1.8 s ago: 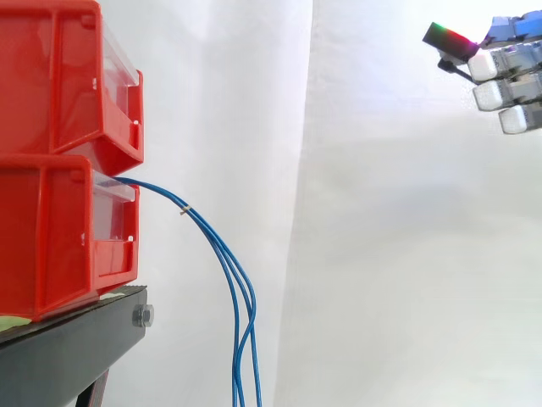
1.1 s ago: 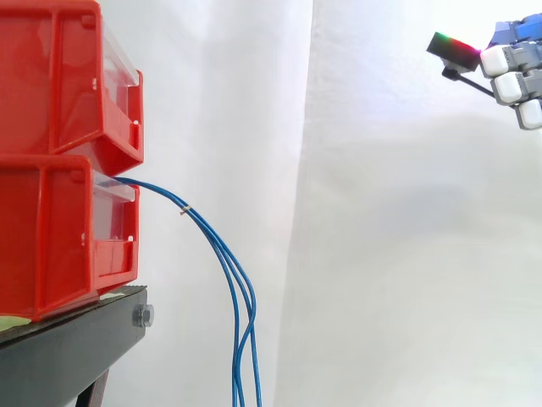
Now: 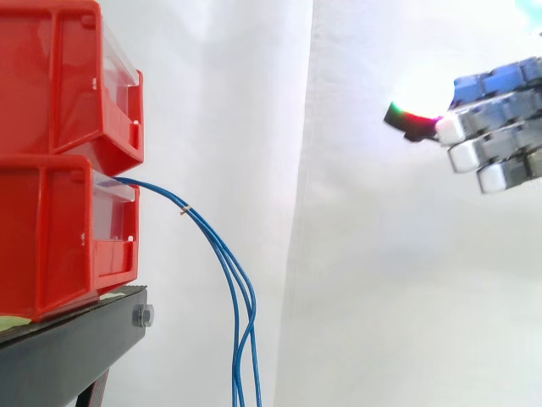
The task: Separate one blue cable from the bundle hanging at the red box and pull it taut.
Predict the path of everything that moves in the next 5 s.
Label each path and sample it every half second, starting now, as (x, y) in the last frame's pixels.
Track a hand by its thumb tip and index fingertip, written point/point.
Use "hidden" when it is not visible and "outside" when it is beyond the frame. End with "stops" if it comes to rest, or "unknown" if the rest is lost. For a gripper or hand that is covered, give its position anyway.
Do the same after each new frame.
blue cable: (227, 268) (227, 268) (227, 268) (227, 268) (227, 268) (228, 268) (229, 268) (234, 265) (235, 265) (237, 265) (242, 264)
blue cable: (232, 266) (232, 266) (232, 266) (232, 266) (234, 266) (236, 265) (236, 265) (240, 264) (239, 264) (241, 264) (246, 263)
blue cable: (238, 266) (238, 266) (238, 266) (238, 266) (239, 266) (241, 265) (242, 265) (246, 265) (248, 265) (249, 264) (253, 262)
five-fingered robot hand: (527, 3)/(408, 90) (385, 116)/(302, 190) (335, 176)/(257, 251) (305, 198)/(217, 270) (281, 211)/(180, 289) (262, 219)/(151, 302) (262, 205)/(154, 288) (259, 198)/(174, 274) (256, 204)/(182, 267) (252, 213)/(187, 265) (253, 214)/(195, 262)

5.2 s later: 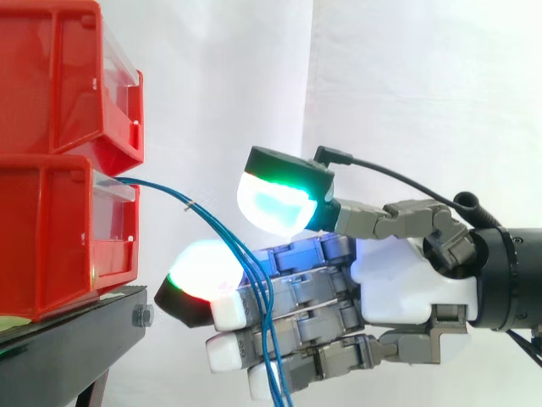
blue cable: (245, 264) (264, 253) (291, 240) (290, 237) (291, 237) (296, 236) (299, 235) (299, 234) (298, 232) (302, 232) (304, 232)
blue cable: (249, 262) (272, 251) (302, 238) (296, 237) (297, 237) (301, 236) (304, 235) (303, 234) (302, 232) (307, 232) (309, 232)
blue cable: (256, 261) (274, 251) (299, 231) (296, 231) (299, 233) (304, 231) (308, 233) (308, 233) (307, 231) (312, 232) (314, 232)
five-fingered robot hand: (255, 213)/(200, 260) (263, 192)/(213, 238) (265, 192)/(228, 217) (268, 204)/(234, 220) (272, 184)/(237, 221) (275, 203)/(241, 219) (268, 174)/(246, 220) (270, 196)/(246, 220) (274, 198)/(246, 219) (285, 183)/(250, 219) (278, 190)/(255, 218)

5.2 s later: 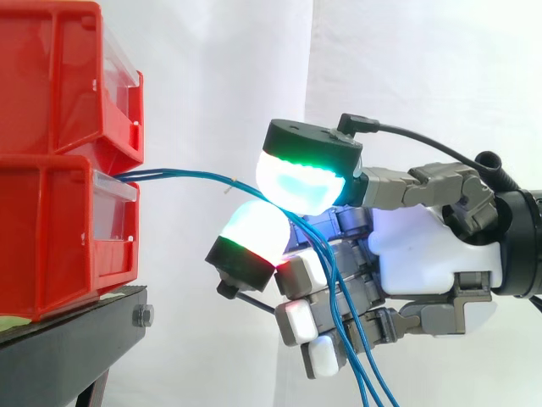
blue cable: (305, 231) (307, 231) (309, 230) (312, 229) (311, 229) (310, 228) (309, 229) (303, 231) (300, 233) (297, 235) (285, 241)
blue cable: (310, 231) (312, 231) (314, 230) (316, 229) (315, 229) (315, 228) (313, 229) (308, 232) (305, 234) (304, 234) (298, 235)
blue cable: (315, 231) (317, 231) (320, 231) (322, 231) (321, 230) (321, 229) (319, 230) (313, 235) (310, 235) (309, 236) (304, 235)
five-fingered robot hand: (274, 193)/(257, 217) (274, 192)/(260, 216) (274, 190)/(263, 216) (274, 188)/(266, 215) (273, 181)/(266, 216) (272, 174)/(267, 216) (272, 175)/(267, 218) (278, 200)/(269, 228) (284, 207)/(269, 230) (275, 200)/(267, 229) (287, 227)/(259, 228)

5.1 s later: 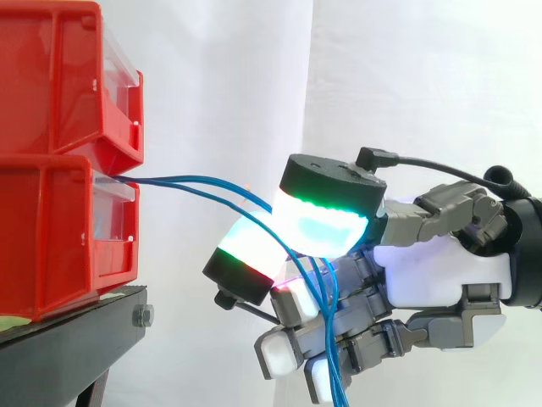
blue cable: (282, 243) (282, 243) (284, 243) (284, 242) (285, 243) (285, 245) (286, 243) (288, 245) (221, 266) (226, 267) (227, 268)
blue cable: (296, 236) (296, 236) (297, 237) (297, 236) (298, 237) (299, 240) (300, 237) (303, 239) (295, 241) (289, 242) (289, 244)
blue cable: (303, 235) (302, 235) (303, 237) (303, 236) (304, 237) (305, 240) (306, 238) (311, 241) (301, 242) (293, 243) (294, 245)
five-fingered robot hand: (290, 234)/(257, 227) (286, 188)/(258, 228) (276, 198)/(258, 228) (277, 202)/(258, 228) (272, 199)/(259, 230) (271, 204)/(260, 232) (267, 185)/(264, 229) (268, 201)/(264, 231) (276, 217)/(254, 234) (273, 207)/(252, 237) (271, 213)/(252, 240)

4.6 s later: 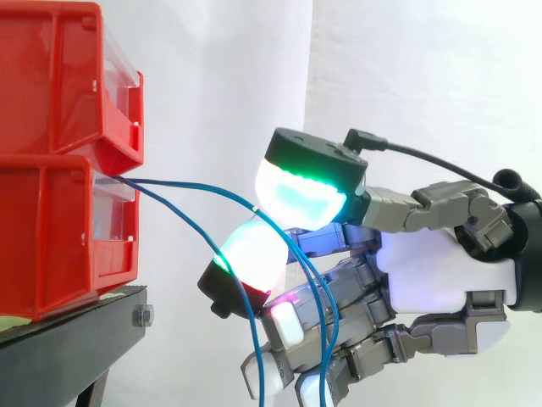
five-fingered robot hand: (273, 205)/(252, 237) (271, 214)/(252, 240) (280, 239)/(251, 244) (277, 225)/(251, 246) (275, 227)/(252, 247) (268, 216)/(257, 247) (268, 221)/(258, 250) (279, 243)/(257, 250) (272, 204)/(256, 251) (280, 236)/(256, 254) (272, 209)/(254, 255)

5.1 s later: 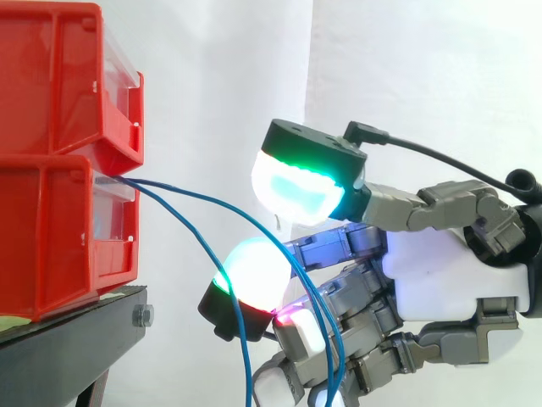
blue cable: (286, 252) (285, 253) (285, 253) (292, 255) (289, 256) (286, 257) (287, 259) (281, 263) stops
five-fingered robot hand: (269, 200)/(254, 255) (271, 224)/(254, 255) (270, 203)/(256, 257) (268, 219)/(262, 259) (271, 218)/(264, 263) (271, 222)/(263, 265) (271, 237)/(261, 265) (279, 250)/(259, 265) (284, 256)/(260, 264) (285, 254)/(262, 261) (285, 254)/(263, 259)

